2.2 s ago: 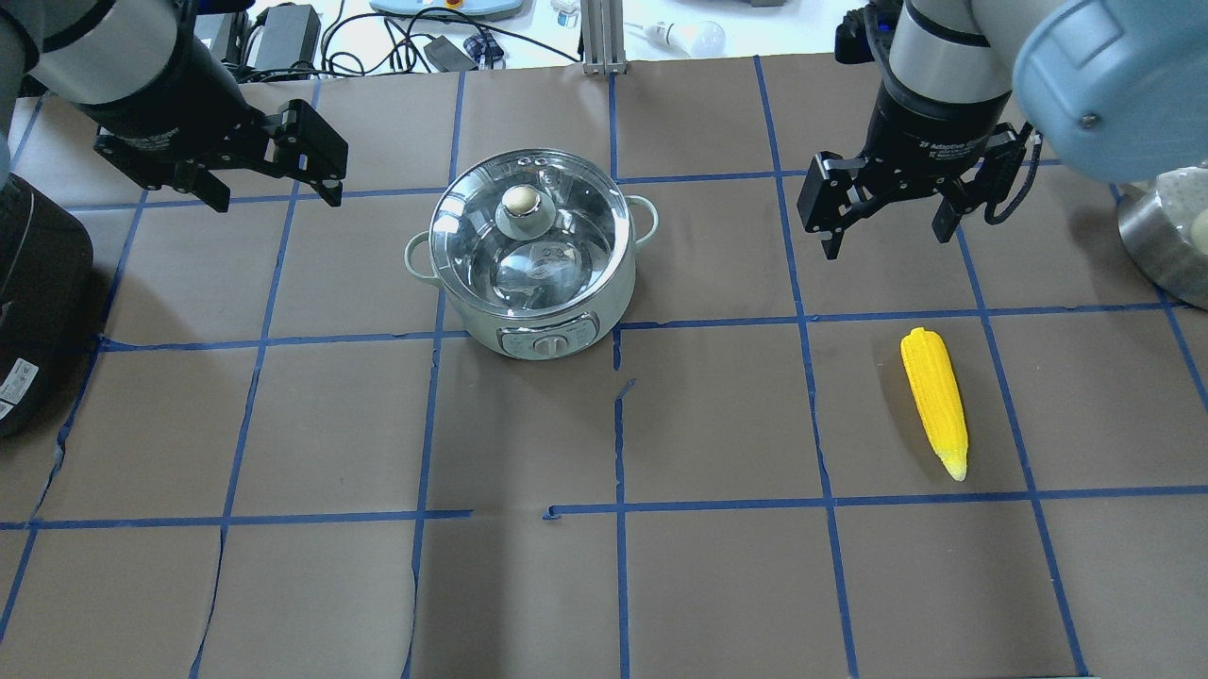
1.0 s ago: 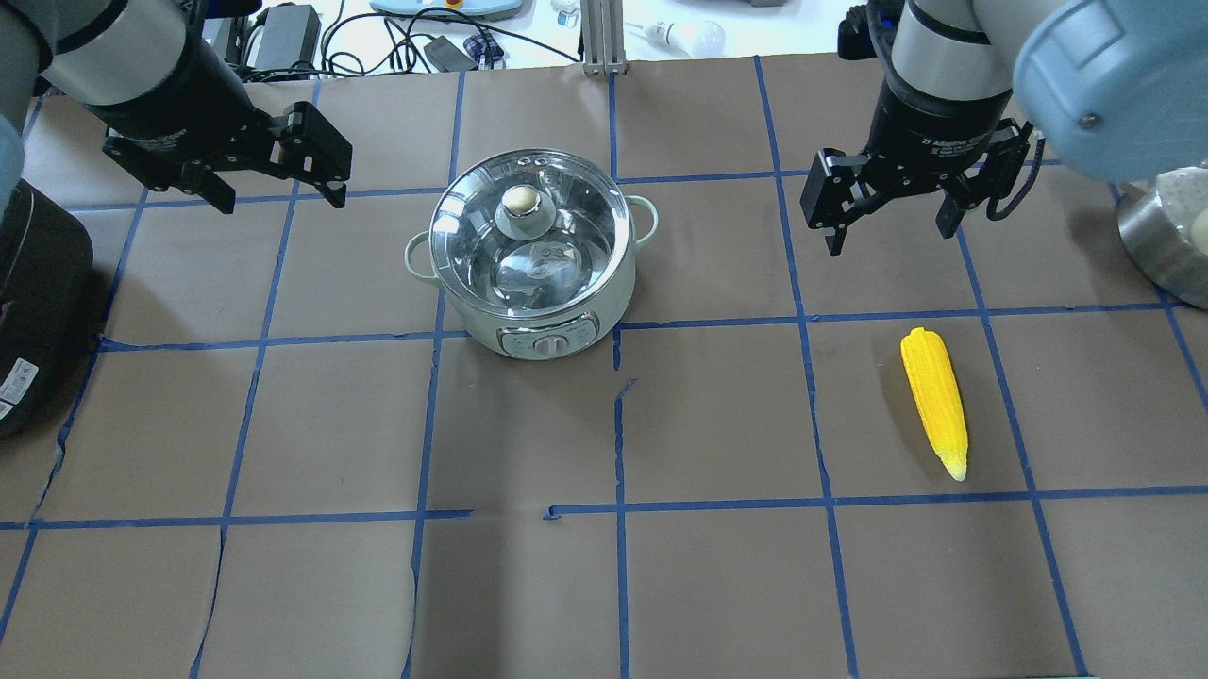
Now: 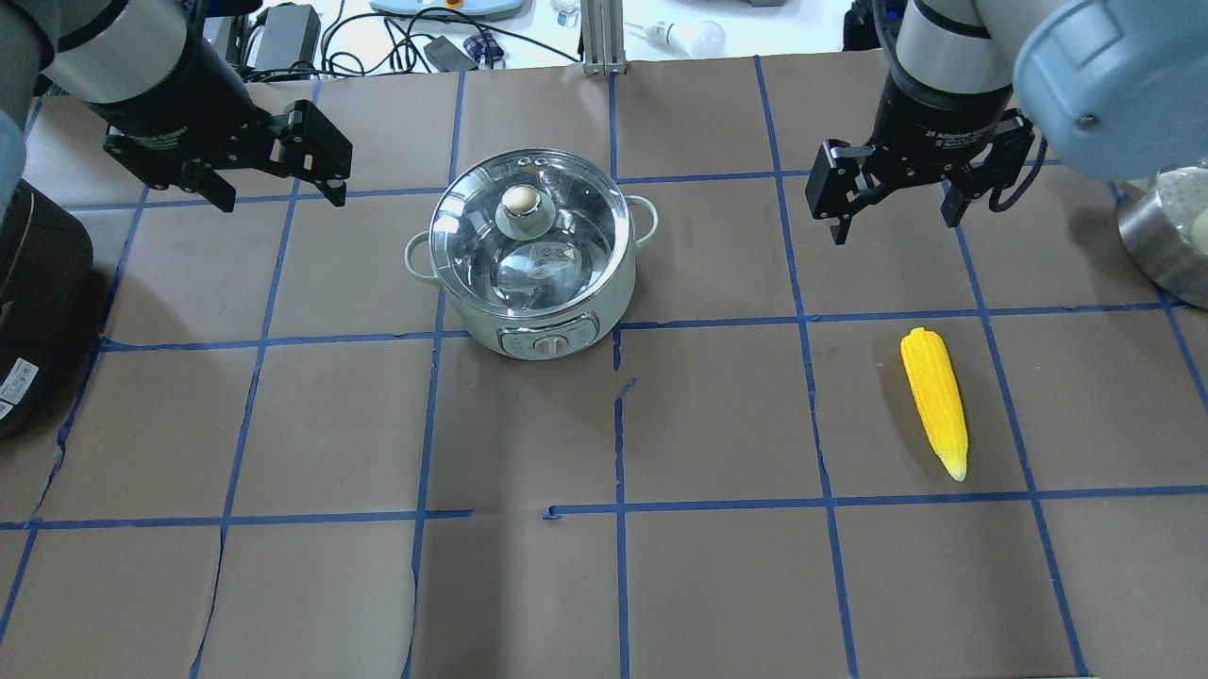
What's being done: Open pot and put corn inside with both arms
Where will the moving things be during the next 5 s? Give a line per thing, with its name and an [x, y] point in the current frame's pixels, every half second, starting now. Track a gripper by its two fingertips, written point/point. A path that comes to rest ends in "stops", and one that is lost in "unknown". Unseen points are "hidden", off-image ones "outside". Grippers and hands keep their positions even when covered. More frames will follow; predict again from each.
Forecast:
glass pot lid: [528, 232] [528, 232] [528, 232] [528, 232] [528, 232] [528, 231] [527, 228] [526, 225] [476, 214] [342, 191] [281, 236]
yellow corn cob: [936, 400] [936, 400] [936, 400] [936, 400] [936, 400] [927, 387] [903, 351] [878, 315] [817, 282] [693, 253] [568, 227]
robot's left gripper: [238, 203]/[339, 197] [241, 198]/[342, 192] [339, 150]/[430, 139] [451, 164]/[530, 158] [479, 189]/[553, 184] [488, 202]/[558, 198] [496, 211]/[555, 208] [505, 215]/[545, 213] [479, 191]/[519, 188] [312, 178]/[354, 171] [247, 226]/[284, 218]
robot's right gripper: [842, 236]/[944, 220] [845, 231]/[947, 216] [924, 240]/[1025, 237] [921, 300]/[1005, 299] [892, 371]/[965, 367] [891, 384]/[960, 377] [908, 383]/[943, 378] [900, 307]/[936, 304] [794, 250]/[825, 250] [681, 221]/[710, 224] [563, 197]/[591, 203]

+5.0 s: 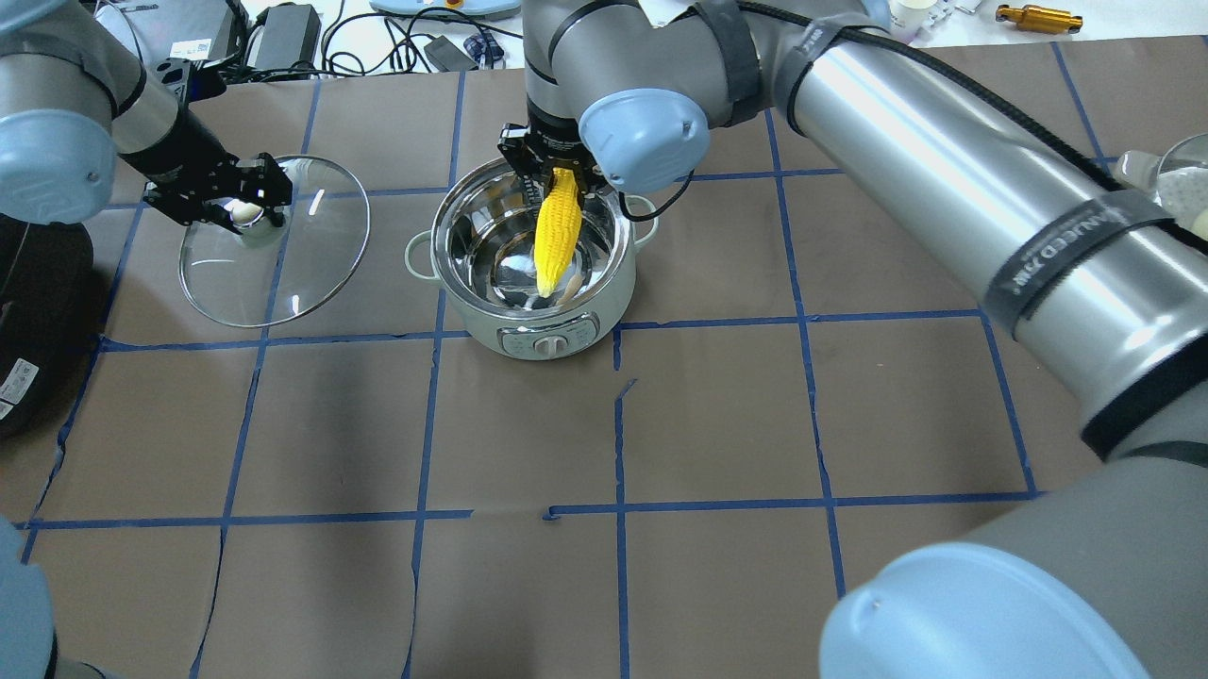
glass pot lid: [276, 240] [280, 269] [283, 298] [275, 312] [263, 320] stops
yellow corn cob: [557, 224] [543, 234] [531, 244] [540, 251] stops
robot's left gripper: [246, 229]/[283, 221] [262, 261]/[296, 253] [255, 288]/[288, 281] [249, 304]/[282, 298] [240, 310]/[274, 306] [234, 309]/[277, 306] [203, 273]/[269, 268] [255, 172]/[332, 172] [312, 173]/[400, 177] [285, 182]/[382, 173] [270, 183]/[373, 174]
robot's right gripper: [557, 196]/[585, 202] [525, 201]/[552, 204] [514, 221]/[556, 221] [506, 207]/[579, 204] [601, 163]/[682, 164] [758, 187]/[848, 187] [809, 245]/[907, 243] [819, 259]/[921, 257] [846, 252]/[950, 253] [853, 251]/[958, 254] [854, 259]/[960, 262]

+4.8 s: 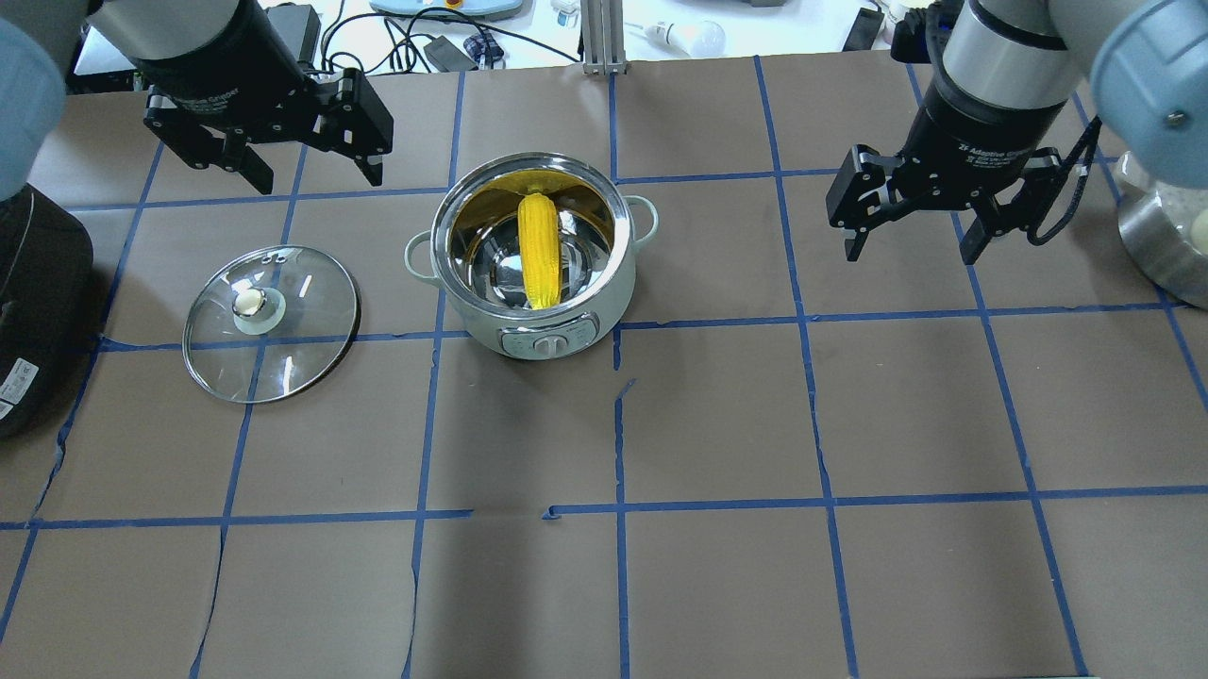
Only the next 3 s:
robot's right gripper: [854, 253]/[960, 256] [853, 261]/[959, 264] [853, 261]/[958, 264] [852, 261]/[958, 264] [852, 261]/[957, 264] [855, 261]/[961, 263] [876, 260]/[984, 258]

